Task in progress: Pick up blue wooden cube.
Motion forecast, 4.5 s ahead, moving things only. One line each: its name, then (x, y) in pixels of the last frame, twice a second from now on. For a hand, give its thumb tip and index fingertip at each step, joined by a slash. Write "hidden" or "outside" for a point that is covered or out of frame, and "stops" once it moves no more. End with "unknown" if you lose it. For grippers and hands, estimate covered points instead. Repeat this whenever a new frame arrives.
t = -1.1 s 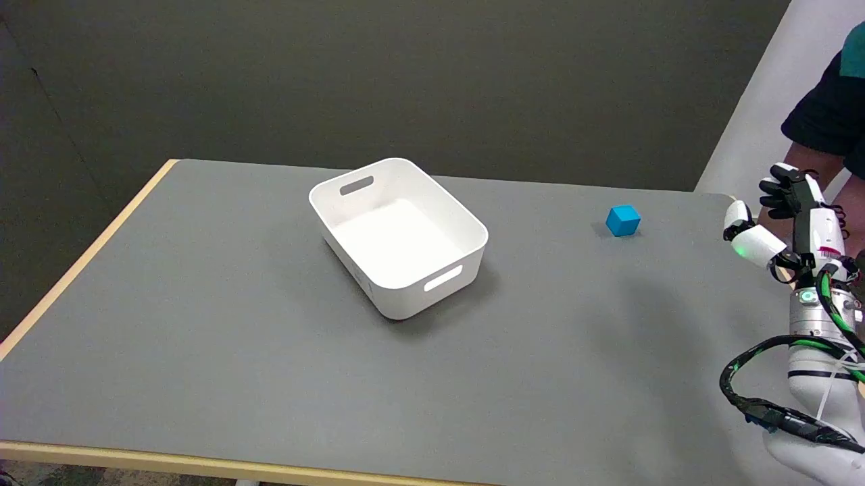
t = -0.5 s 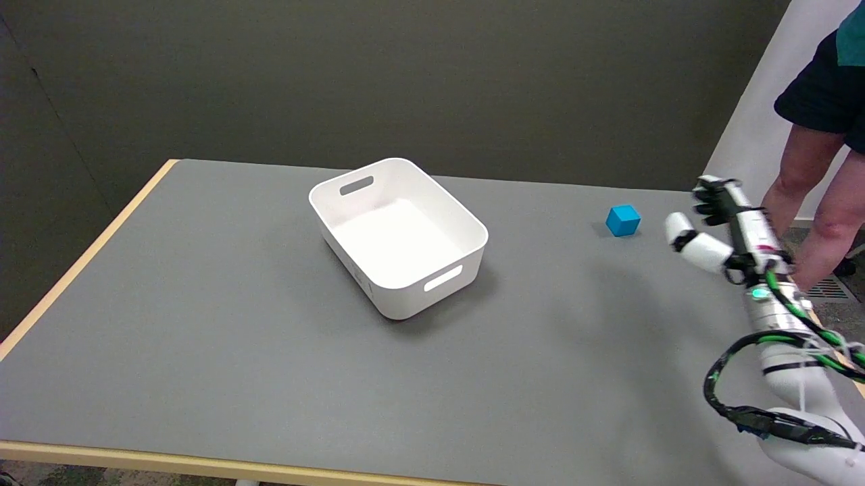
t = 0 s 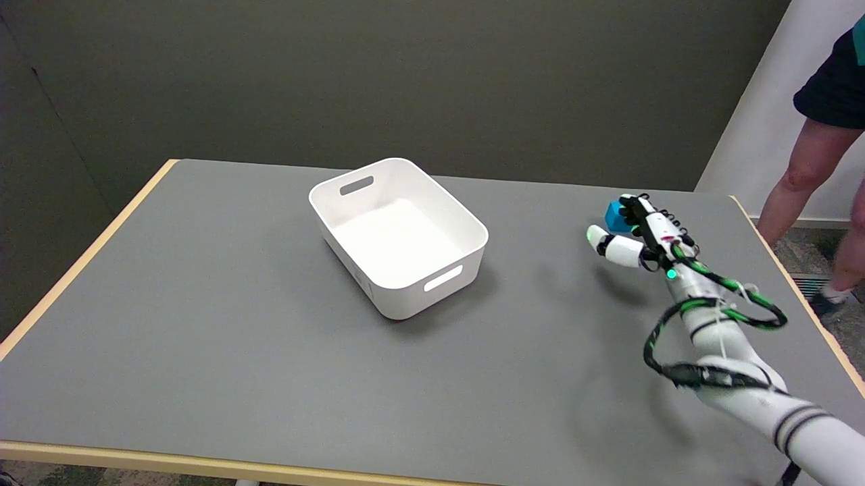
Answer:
blue wooden cube: (622, 217) (627, 204) (627, 204) (627, 204) (627, 204) (627, 204) (627, 204) (625, 203) (619, 196) (608, 170)
white five-fingered robot hand: (592, 229)/(622, 200) (609, 208)/(646, 179) (627, 197)/(663, 167) (624, 191)/(662, 163) (621, 183)/(659, 155) (610, 187)/(645, 160) (600, 199)/(631, 173) (607, 211)/(632, 183) (603, 203)/(627, 181) (591, 177)/(616, 155)

